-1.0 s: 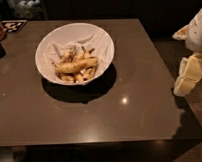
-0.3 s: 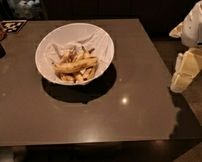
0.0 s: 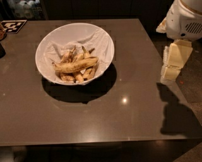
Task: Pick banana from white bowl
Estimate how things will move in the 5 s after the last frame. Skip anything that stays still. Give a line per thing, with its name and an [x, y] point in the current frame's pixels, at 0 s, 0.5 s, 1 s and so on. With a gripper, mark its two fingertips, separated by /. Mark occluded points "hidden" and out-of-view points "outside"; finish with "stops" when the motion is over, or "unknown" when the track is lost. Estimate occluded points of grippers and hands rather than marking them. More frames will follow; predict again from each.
robot gripper: [166, 82]/[157, 31] [152, 74]/[143, 26] [142, 70]/[134, 23] [122, 63]/[115, 19] [105, 57]/[100, 17] [96, 61]/[93, 23] [92, 64]/[88, 27] [89, 67]/[86, 31] [85, 69]/[82, 34] [83, 70]/[79, 41] [82, 73]/[79, 48]

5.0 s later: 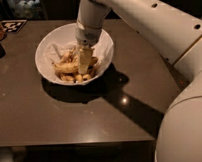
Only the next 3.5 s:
spotted yellow banana: [75, 65] [75, 66] [75, 66] [76, 66] [77, 65] [80, 61] [82, 62] [83, 63]
robot gripper: [82, 73]/[79, 48] [82, 73]/[79, 54] [81, 72]/[79, 59] [81, 70]/[79, 61] [81, 70]/[79, 60] [84, 66]/[81, 55] [89, 68]/[84, 55] [92, 70]/[86, 55]

